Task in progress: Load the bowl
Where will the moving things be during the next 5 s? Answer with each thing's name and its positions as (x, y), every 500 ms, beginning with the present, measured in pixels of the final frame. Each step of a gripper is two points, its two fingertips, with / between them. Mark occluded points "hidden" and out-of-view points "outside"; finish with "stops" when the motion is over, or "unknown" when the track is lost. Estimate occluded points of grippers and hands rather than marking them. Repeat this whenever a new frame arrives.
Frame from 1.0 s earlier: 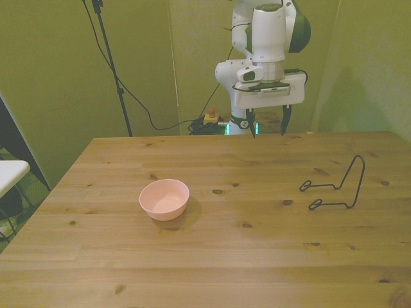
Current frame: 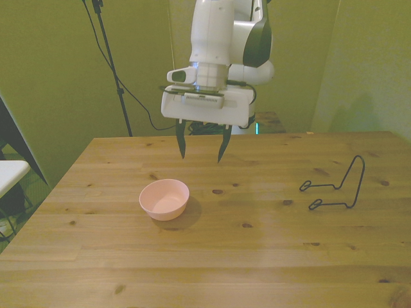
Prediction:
pink bowl: (164, 200) (164, 200) (164, 200) (164, 200) (175, 198) (225, 191) (283, 175) (308, 164) (324, 160) (334, 166) (339, 168)
gripper: (187, 152)/(218, 157) (178, 185)/(208, 191) (176, 201)/(205, 207) (180, 203)/(201, 208) (192, 206)/(199, 207) (237, 193)/(237, 193) (311, 164)/(311, 164) (327, 150)/(327, 150) (339, 142)/(339, 142) (346, 148)/(346, 148) (347, 148)/(347, 148)

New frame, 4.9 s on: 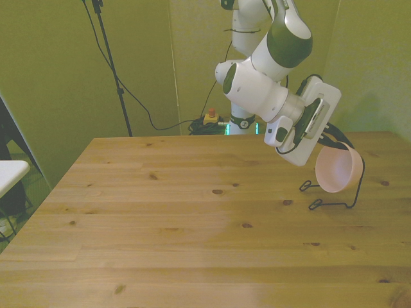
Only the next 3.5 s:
pink bowl: (339, 167) (338, 169) (336, 173) (334, 176) (331, 177) stops
gripper: (348, 148)/(348, 148) (347, 148)/(347, 148) (346, 152)/(346, 152) (343, 156)/(343, 156) (340, 157)/(340, 157) (337, 158)/(337, 158) (335, 159)/(340, 149) (316, 141)/(332, 119)

